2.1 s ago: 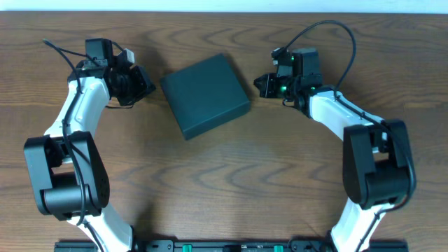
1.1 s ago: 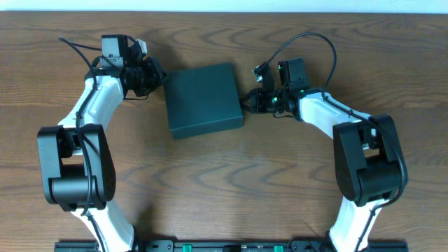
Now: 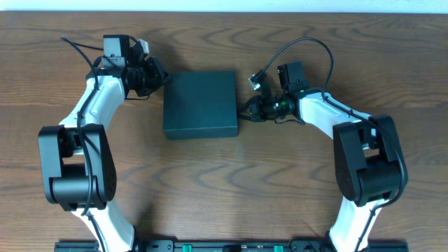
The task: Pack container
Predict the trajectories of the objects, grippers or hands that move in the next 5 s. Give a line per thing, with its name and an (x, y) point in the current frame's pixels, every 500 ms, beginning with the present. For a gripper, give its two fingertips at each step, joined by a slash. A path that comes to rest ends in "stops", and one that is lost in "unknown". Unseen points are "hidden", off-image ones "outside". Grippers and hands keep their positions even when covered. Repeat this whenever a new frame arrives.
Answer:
robot's left gripper: (171, 74)/(171, 74) (170, 73)/(170, 73) (119, 47)/(120, 46) (99, 68)/(132, 59) (100, 69)/(132, 59) (96, 72)/(129, 62) (62, 94)/(105, 82) (75, 160)/(117, 151) (92, 160)/(129, 153) (92, 164)/(127, 154) (88, 164)/(124, 154)
robot's right gripper: (236, 115)/(236, 115) (234, 117)/(234, 117) (281, 73)/(286, 72) (283, 81)/(314, 75) (283, 85)/(314, 79) stops

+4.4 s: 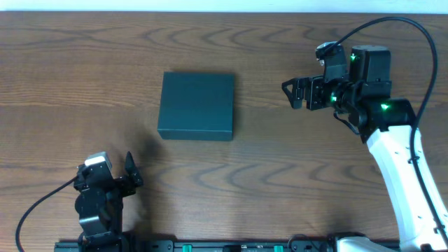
robot's right gripper: (283, 85)/(315, 79) (283, 85)/(315, 79) (283, 85)/(315, 79) (283, 85)/(315, 79) (284, 87)/(317, 80) (315, 118)/(361, 98) (306, 149)/(347, 133) (293, 161)/(328, 146) (291, 163)/(325, 147) stops

